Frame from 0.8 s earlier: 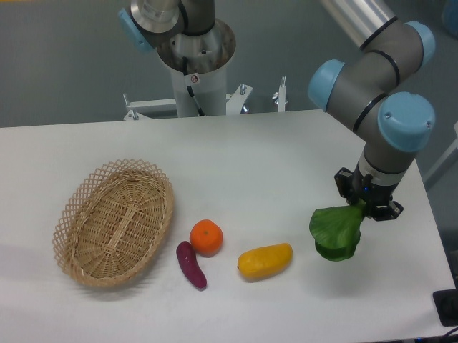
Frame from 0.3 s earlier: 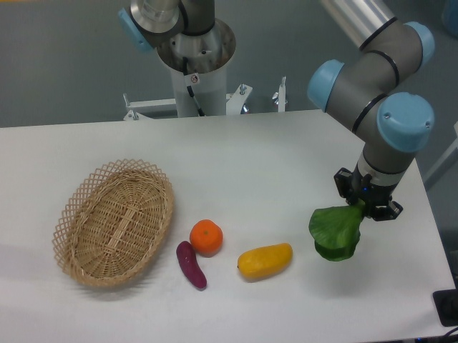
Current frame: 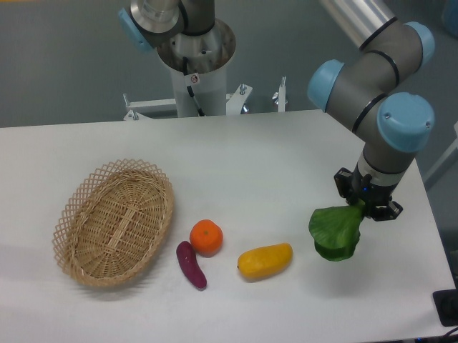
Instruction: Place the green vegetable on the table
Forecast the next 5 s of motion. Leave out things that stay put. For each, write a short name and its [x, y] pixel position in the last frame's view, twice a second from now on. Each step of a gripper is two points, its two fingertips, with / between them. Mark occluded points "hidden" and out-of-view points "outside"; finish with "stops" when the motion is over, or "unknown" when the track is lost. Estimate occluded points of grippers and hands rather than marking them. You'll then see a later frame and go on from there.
green bok choy: [341, 229] [326, 222] [279, 197] [246, 182] [231, 178] [215, 175] [207, 173] stops
gripper: [363, 217]/[353, 210] [347, 211]/[337, 203] [299, 186]/[290, 178] [259, 169]/[251, 159] [233, 162]/[225, 150] [227, 163]/[214, 142] [236, 171]/[218, 142] [276, 188]/[252, 159] [317, 212]/[288, 183] [362, 219]/[328, 193] [385, 231]/[349, 203]

